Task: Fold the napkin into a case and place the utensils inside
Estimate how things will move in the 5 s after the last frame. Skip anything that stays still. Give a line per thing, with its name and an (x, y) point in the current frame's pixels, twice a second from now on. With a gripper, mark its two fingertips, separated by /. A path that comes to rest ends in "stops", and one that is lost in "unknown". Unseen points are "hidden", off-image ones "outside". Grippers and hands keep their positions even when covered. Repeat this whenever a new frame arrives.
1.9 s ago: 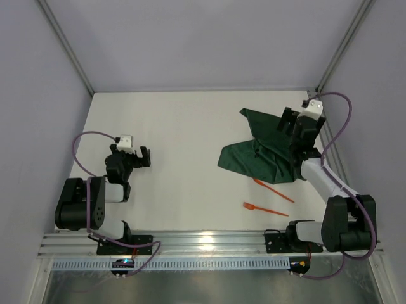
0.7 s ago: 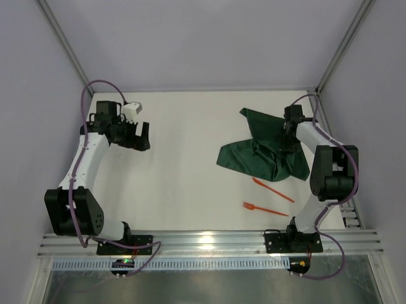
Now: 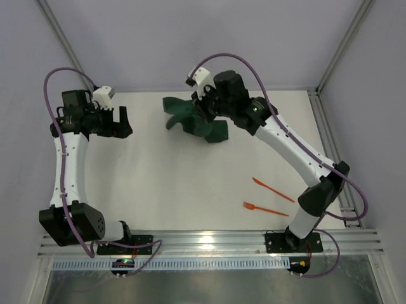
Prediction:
dark green napkin: (197, 120) (182, 152) (181, 153) (183, 141) (185, 124) (189, 129) (194, 158) (195, 165) stops
robot's left gripper: (112, 128)/(133, 131) (123, 153)/(138, 155) (138, 148)/(150, 149) (150, 148)/(150, 148) (132, 109)/(132, 109) (129, 109)/(129, 109) (146, 176)/(146, 176) (141, 180)/(141, 180) stops
robot's right gripper: (194, 110)/(194, 110) (213, 174)/(213, 174) (212, 175)/(212, 175) (212, 174)/(212, 174) (214, 110)/(214, 110) (223, 99)/(223, 99) (232, 175)/(243, 173) (213, 167)/(223, 165) (212, 179)/(218, 177) (215, 179)/(215, 179) (220, 179)/(220, 179)

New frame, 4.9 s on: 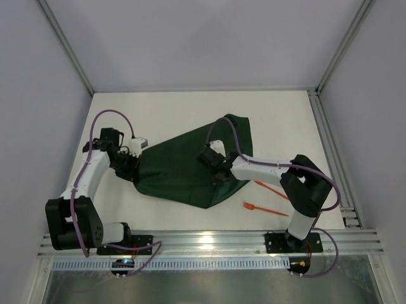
dark green napkin: (197, 165) (197, 165) (197, 165) (189, 161) (179, 162) (177, 125) (178, 76) (185, 123) (190, 157) stops
robot's left gripper: (139, 181)/(139, 181) (139, 181)/(139, 181) (139, 181)/(139, 181) (132, 160)/(132, 160) (118, 141)/(118, 141) (123, 97)/(123, 97) (115, 56)/(115, 56) (136, 151)/(136, 151) (132, 189)/(136, 190) (129, 176)/(138, 188) (128, 194)/(130, 211)
robot's right gripper: (220, 179)/(220, 179) (223, 183)/(225, 183) (224, 183)/(224, 183) (225, 151)/(225, 151) (239, 154)/(239, 154) (218, 72)/(218, 72) (246, 24)/(246, 24) (232, 154)/(232, 154) (231, 182)/(231, 182) stops

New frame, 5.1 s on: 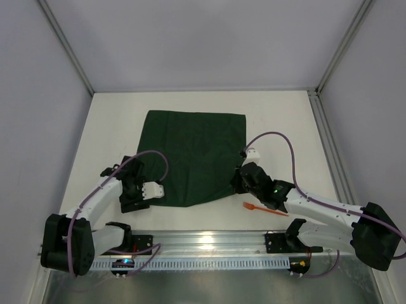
dark green napkin: (188, 158) (187, 159) (186, 159) (185, 160) (186, 156) (186, 152) stops
robot's left gripper: (129, 193)/(130, 210) (131, 196)/(132, 201) (131, 192)/(131, 192) (121, 199)/(121, 199) (128, 170)/(128, 170) (134, 151)/(134, 151) (135, 148)/(135, 148) (136, 147)/(136, 147) (136, 139)/(136, 139) stops
robot's right gripper: (232, 181)/(232, 181) (232, 180)/(232, 180) (234, 175)/(234, 175) (241, 182)/(241, 182) (240, 147)/(240, 147) (236, 132)/(236, 132) (233, 131)/(233, 131) (231, 132)/(231, 132) (231, 123)/(231, 123) stops

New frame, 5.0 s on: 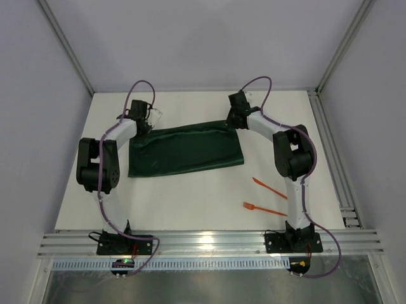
dark green napkin: (186, 149) (186, 149) (186, 149) (186, 149) (186, 149) (186, 150) (186, 158) (181, 173) stops
robot's left gripper: (137, 140)/(137, 140) (138, 139)/(138, 139) (133, 134)/(139, 138) (117, 139)/(126, 142) (123, 168)/(134, 171) (129, 171)/(134, 172) (128, 178)/(128, 178) (112, 190)/(121, 192) (120, 154)/(123, 155) (125, 149)/(131, 151) (127, 149)/(133, 150)
robot's right gripper: (229, 125)/(229, 125) (229, 124)/(229, 124) (226, 122)/(231, 124) (231, 125)/(241, 127) (235, 161)/(247, 162) (238, 163)/(241, 163) (240, 171)/(240, 171) (235, 192)/(244, 192) (236, 147)/(238, 147) (234, 150)/(237, 150) (234, 151)/(234, 151)

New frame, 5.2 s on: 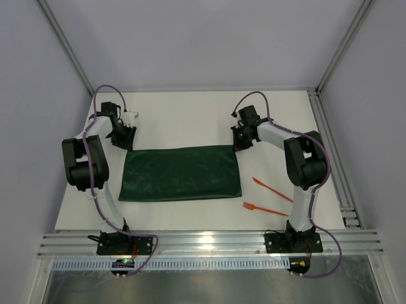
dark green napkin: (181, 174) (181, 174) (181, 174) (181, 172) (182, 170) (182, 169) (181, 167) stops
robot's left gripper: (127, 149)/(132, 150) (129, 149)/(132, 150) (128, 152)/(131, 153) (130, 153)/(130, 153) (128, 152)/(128, 152) (127, 150)/(127, 150) (127, 150)/(127, 150) (126, 150)/(126, 150) (126, 149)/(126, 149) (121, 148)/(127, 150) (122, 153)/(125, 154)
robot's right gripper: (234, 151)/(234, 151) (233, 149)/(233, 149) (232, 148)/(232, 148) (231, 143)/(231, 143) (233, 141)/(233, 141) (232, 138)/(232, 138) (231, 139)/(231, 139) (231, 138)/(231, 138) (230, 136)/(230, 136) (229, 134)/(234, 135) (230, 143)/(232, 143)

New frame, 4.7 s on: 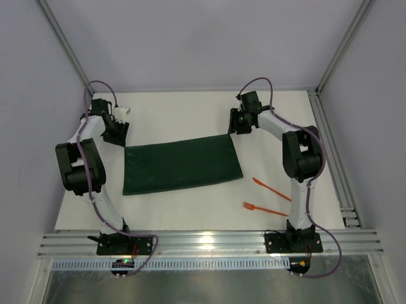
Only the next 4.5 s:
robot's left gripper: (119, 144)/(125, 146) (132, 180)/(135, 181) (129, 192)/(131, 194) (128, 190)/(132, 193) (126, 193)/(130, 195) stops
robot's right gripper: (229, 133)/(237, 134) (219, 165)/(219, 165) (229, 178)/(229, 178) (240, 176)/(240, 176) (187, 171)/(187, 171) (187, 188)/(187, 188) (214, 183)/(214, 183) (241, 179)/(241, 179) (238, 176)/(245, 177) (235, 182)/(240, 183)

